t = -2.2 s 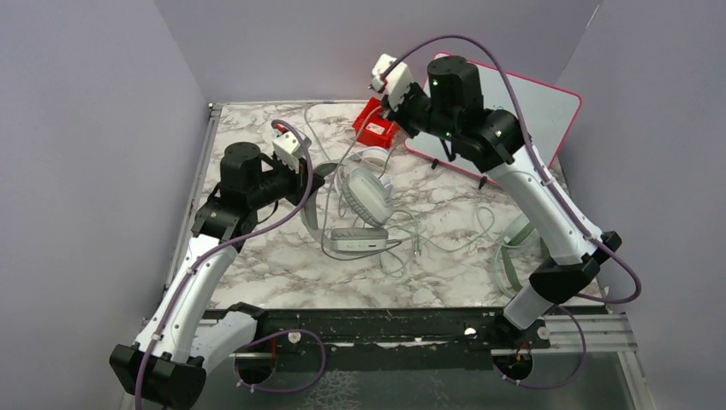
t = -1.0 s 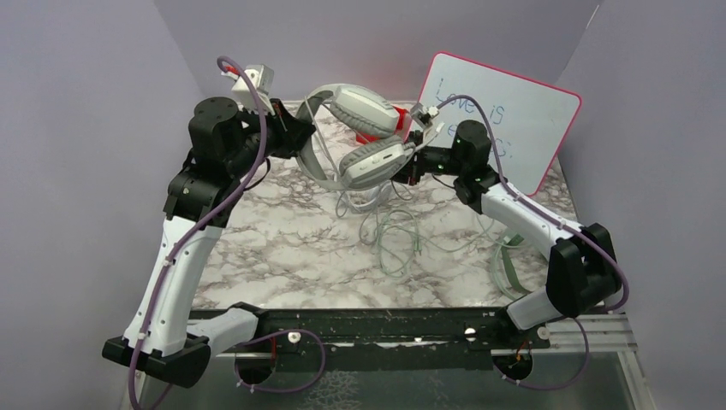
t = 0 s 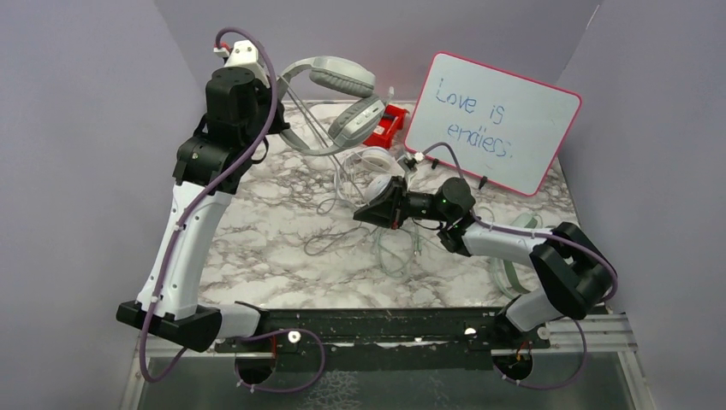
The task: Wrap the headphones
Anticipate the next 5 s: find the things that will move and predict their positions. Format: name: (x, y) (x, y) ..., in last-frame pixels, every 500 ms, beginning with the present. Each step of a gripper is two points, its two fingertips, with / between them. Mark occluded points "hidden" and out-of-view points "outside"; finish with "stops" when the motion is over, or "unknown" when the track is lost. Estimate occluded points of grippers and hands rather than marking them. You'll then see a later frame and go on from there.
grey wired headphones: (332, 104) (328, 105) (316, 93) (313, 75) (336, 103) (350, 133) (353, 157) (356, 181) (357, 183) (355, 186) (352, 191)
robot's left gripper: (279, 105)/(279, 105) (271, 103)/(271, 103) (260, 95)/(260, 95) (248, 71)/(248, 71) (287, 102)/(287, 102) (321, 112)/(321, 112) (335, 144)/(335, 144) (339, 151)/(339, 151) (339, 153)/(339, 153) (337, 155)/(337, 155) (326, 165)/(326, 165)
robot's right gripper: (353, 217)/(353, 215) (354, 228)/(353, 228) (358, 253)/(357, 249) (356, 254)/(356, 254) (370, 234)/(370, 234) (393, 222)/(394, 222) (373, 209)/(385, 190) (333, 179)/(335, 158) (304, 183)/(305, 164) (330, 159)/(330, 158) (394, 106)/(394, 106)

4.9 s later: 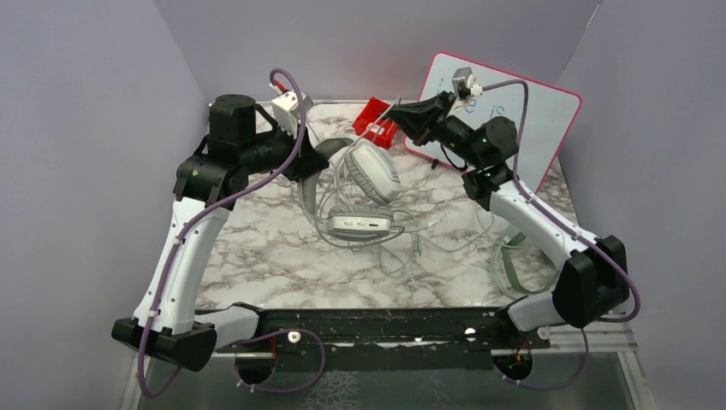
grey wired headphones: (353, 191) (352, 188) (360, 163) (355, 127) (347, 120) (344, 114) (342, 85) (339, 53) (336, 30) (332, 19) (329, 18)
robot's left gripper: (329, 162)/(329, 162) (325, 166)/(325, 166) (332, 142)/(332, 142) (311, 110)/(311, 110) (296, 107)/(296, 107) (293, 100)/(293, 100) (285, 58)/(285, 58) (271, 12)/(271, 12) outside outside outside
robot's right gripper: (387, 107)/(388, 107) (398, 105)/(398, 104) (367, 146)/(368, 146) (360, 172)/(360, 171) (338, 185)/(338, 184) (335, 178)/(335, 177) (339, 151)/(339, 150) (323, 141)/(322, 140) (308, 157)/(307, 155) (303, 181)/(302, 179) (320, 221)/(319, 219)

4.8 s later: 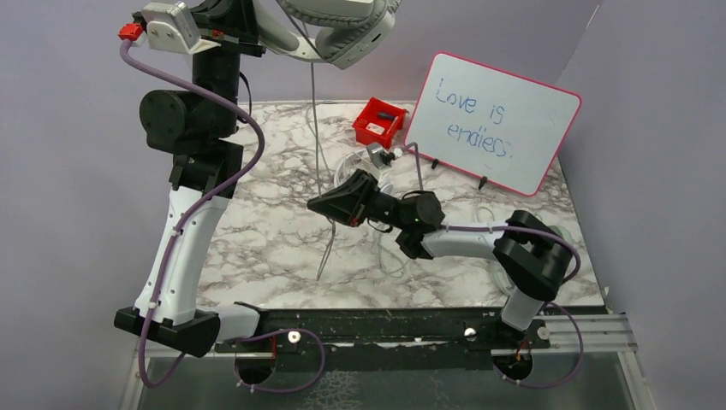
grey wired headphones: (329, 16) (329, 22) (331, 31) (329, 93) (345, 140) (348, 161) (345, 177) (337, 192) (331, 199) stops
robot's left gripper: outside outside (254, 5)/(254, 5) (272, 79)/(272, 79) (300, 125)/(300, 125) (290, 140)/(290, 140) (292, 151)/(292, 151) (278, 170)/(278, 170) (288, 179)/(288, 179) (285, 179)/(285, 179) (286, 172)/(286, 172)
robot's right gripper: (308, 205)/(307, 203) (352, 237)/(352, 236) (364, 239)/(365, 238) (381, 217)/(381, 216) (381, 168)/(382, 166) (416, 156)/(417, 154) (414, 140)/(415, 138) (382, 129)/(383, 128) (317, 116)/(318, 114) (317, 108)/(317, 107) (306, 132)/(306, 130)

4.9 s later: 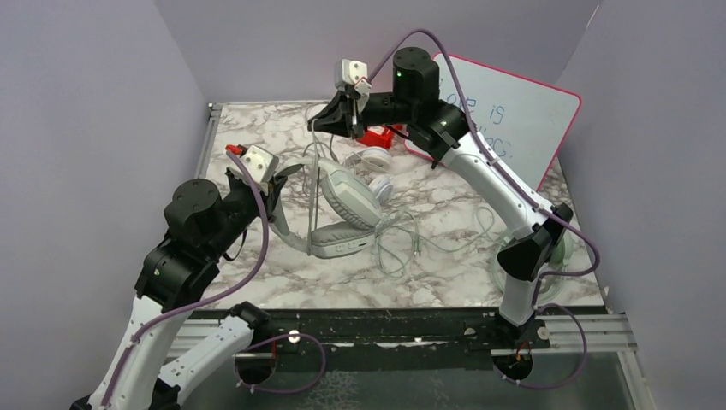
grey wired headphones: (334, 207) (336, 179) (344, 148) (345, 119) (343, 95) (340, 86) (336, 93) (319, 86) (317, 100) (321, 106) (327, 131)
robot's left gripper: (287, 176)/(287, 176) (287, 150)/(287, 150) (294, 126)/(294, 126) (284, 95)/(284, 95) (284, 76)/(284, 76) (283, 67)/(283, 67) (276, 77)/(276, 77) (240, 74)/(240, 74) (248, 92)/(248, 92) (258, 93)/(258, 93) (254, 110)/(254, 110)
robot's right gripper: (308, 125)/(308, 123) (300, 143)/(300, 140) (296, 146)/(295, 144) (297, 157)/(296, 155) (294, 172)/(293, 166) (287, 187)/(286, 181) (304, 202)/(304, 202) (335, 226)/(335, 225) (352, 239)/(352, 238) (349, 261)/(349, 260) (350, 256)/(350, 255)

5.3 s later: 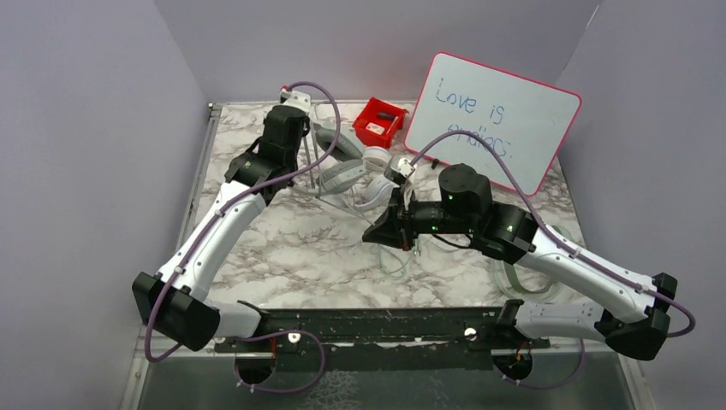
grey wired headphones: (334, 161) (327, 165) (313, 160) (299, 153) (314, 156) (333, 169) (334, 167) (330, 160) (331, 171) stops
robot's left gripper: (275, 144)/(275, 144) (278, 156)/(278, 156) (247, 161)/(247, 161) (233, 159)/(233, 159) (256, 157)/(256, 157) (286, 163)/(286, 163) (287, 158)/(287, 158) (278, 165)/(278, 165) (282, 159)/(282, 159) (283, 154)/(283, 154) (279, 149)/(279, 149)
robot's right gripper: (363, 236)/(364, 235) (392, 208)/(393, 206) (370, 165)/(371, 163) (327, 106)/(328, 105) (339, 99)/(339, 97) (318, 120)/(318, 117) (311, 126)/(311, 124) (311, 113)/(310, 111) (300, 122)/(299, 120) (289, 119)/(289, 116) (287, 102)/(287, 99)

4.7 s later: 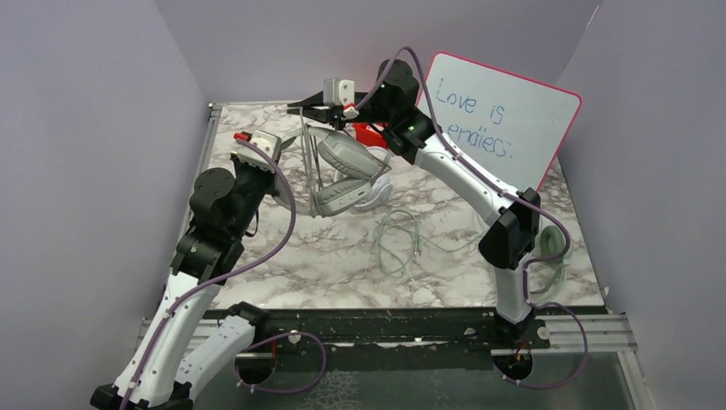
grey wired headphones: (335, 171) (329, 165) (335, 174) (336, 145) (329, 73) (317, 35) (305, 21) (306, 24) (270, 13) (237, 7) (221, 14)
robot's left gripper: (281, 151)/(281, 151) (276, 145)/(276, 145) (281, 148)/(281, 148) (283, 138)/(283, 138) (255, 53)/(255, 53) (248, 31)/(248, 31) (229, 22)/(229, 22) (237, 22)/(237, 22) outside outside outside
robot's right gripper: (288, 108)/(288, 105) (288, 99)/(288, 95) (314, 89)/(314, 85) (308, 98)/(308, 97) (298, 96)/(298, 95) (304, 108)/(304, 108) (302, 94)/(302, 94) (306, 97)/(306, 97) (301, 94)/(302, 93) (294, 99)/(294, 99) (295, 88)/(295, 88)

